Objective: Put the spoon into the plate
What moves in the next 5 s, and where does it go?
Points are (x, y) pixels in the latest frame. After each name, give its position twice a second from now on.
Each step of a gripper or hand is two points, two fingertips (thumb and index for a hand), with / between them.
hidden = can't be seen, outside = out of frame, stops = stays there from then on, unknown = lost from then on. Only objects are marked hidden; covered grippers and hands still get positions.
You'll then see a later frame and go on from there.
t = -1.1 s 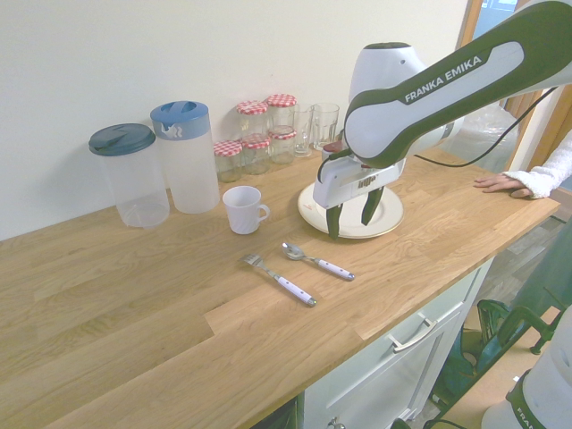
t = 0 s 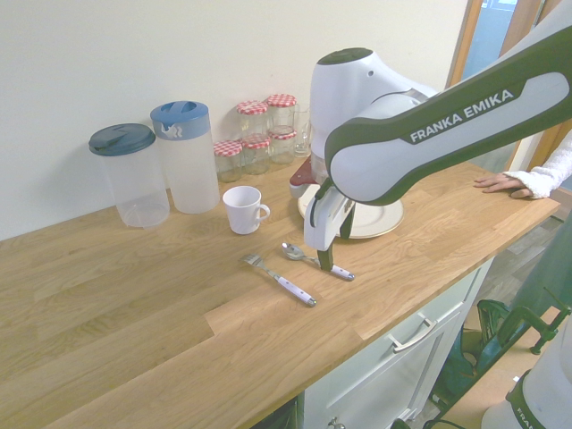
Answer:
white-handled spoon: (318, 262) (318, 262) (318, 262) (318, 262) (318, 262) (317, 246) (315, 228) (315, 211) (354, 194) (360, 194) (355, 200)
human hand: (512, 195)/(484, 190) (512, 195)/(484, 191) (512, 195)/(484, 191) (512, 195)/(485, 191) (512, 195)/(486, 191) (512, 195)/(486, 191) (512, 195)/(487, 191) (513, 195)/(488, 191) (525, 191)/(502, 191) stops
gripper: (376, 226)/(363, 242) (373, 238)/(359, 254) (369, 241)/(353, 256) (368, 241)/(353, 255) (367, 243)/(355, 254) (364, 247)/(359, 251) (360, 246)/(359, 246) (365, 200)/(364, 200) (395, 195)/(394, 195) (396, 208)/(395, 208) (392, 209)/(390, 210)

